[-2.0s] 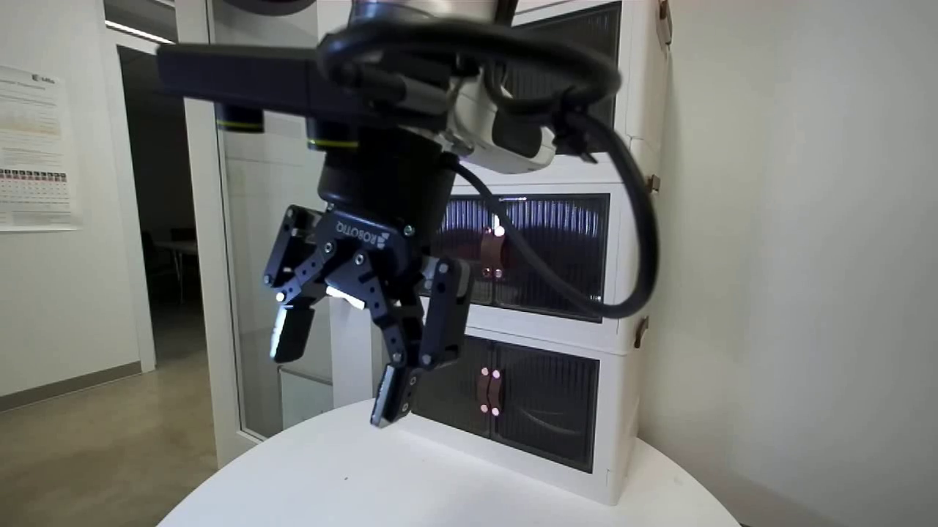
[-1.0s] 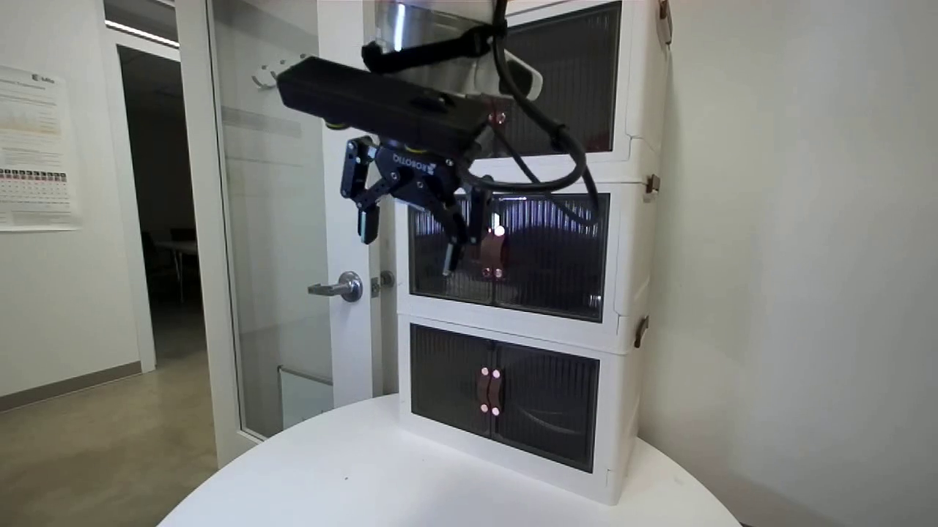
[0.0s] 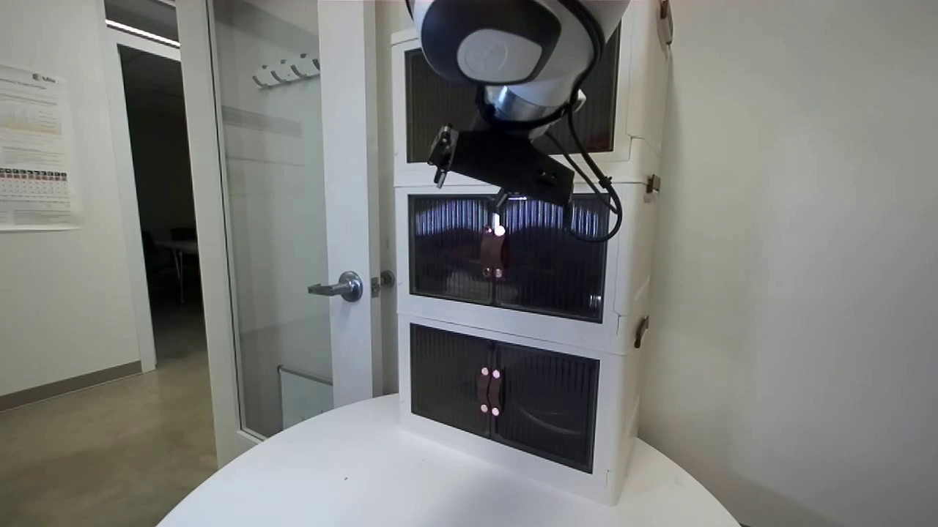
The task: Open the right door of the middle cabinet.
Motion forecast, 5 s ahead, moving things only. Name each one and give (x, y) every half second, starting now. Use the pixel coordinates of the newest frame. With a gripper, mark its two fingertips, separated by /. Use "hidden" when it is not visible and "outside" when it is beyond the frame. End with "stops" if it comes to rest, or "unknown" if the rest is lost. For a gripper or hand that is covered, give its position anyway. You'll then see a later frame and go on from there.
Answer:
gripper: (494, 205)/(441, 187) (500, 228)/(452, 213) (497, 242)/(451, 228) (496, 258)/(450, 244) (505, 259)/(459, 245) (499, 260)/(454, 245) (495, 258)/(450, 245) (481, 265)/(435, 251) (480, 270)/(432, 259) (520, 269)/(466, 256) (559, 271)/(501, 252)

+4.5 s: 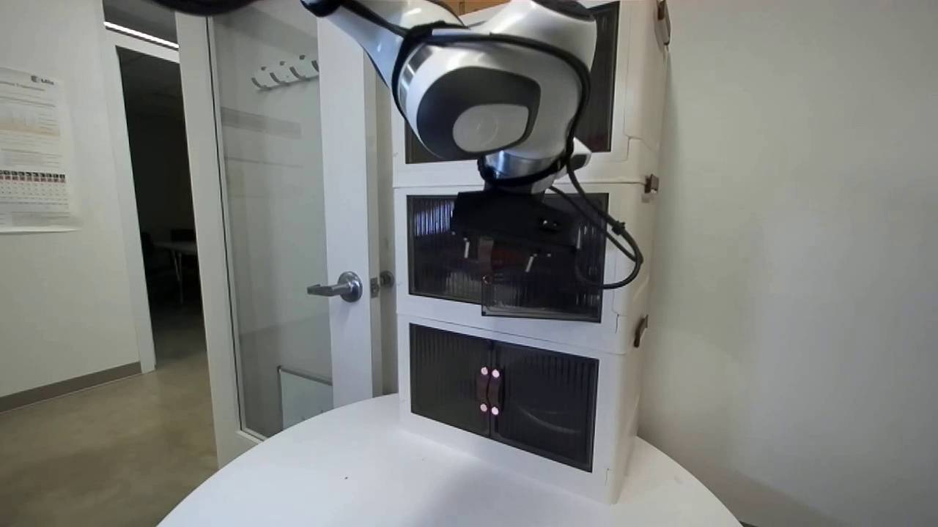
dark ribbed cabinet door with brown handle: (544, 258) (544, 258) (544, 258) (544, 258) (544, 258) (544, 258) (544, 258) (544, 259) (551, 263) (570, 266) (589, 268)
gripper: (524, 269)/(470, 256) (560, 270)/(502, 251) (543, 188)/(484, 181) (501, 149)/(453, 146) (502, 181)/(465, 179) (502, 189)/(476, 189) (516, 212)/(495, 211) (550, 216)/(529, 217) (587, 193)/(562, 197) (637, 195)/(601, 204) (653, 193)/(612, 204)

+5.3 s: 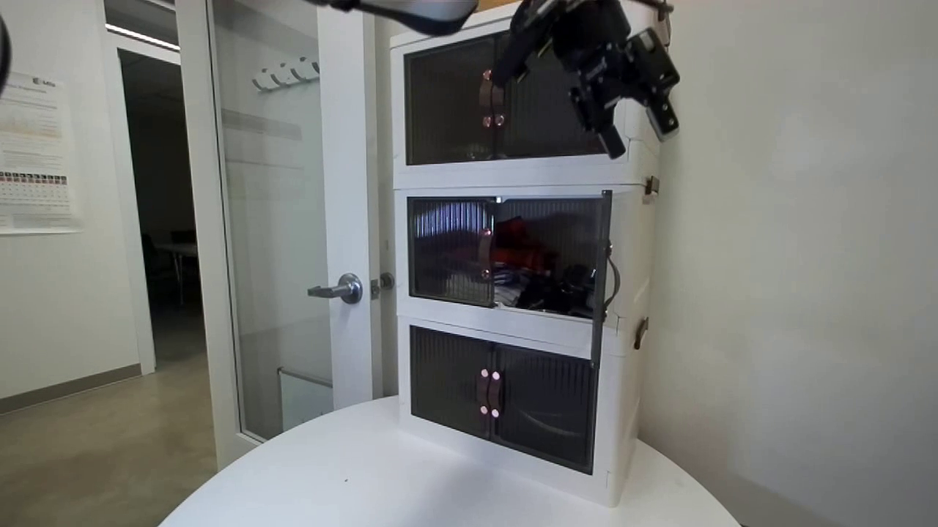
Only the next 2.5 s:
gripper: (672, 137)/(624, 155) (636, 13)/(572, 42) (497, 97)/(446, 96) (427, 148)/(363, 137) (404, 187)/(323, 183) (387, 207)/(314, 200)

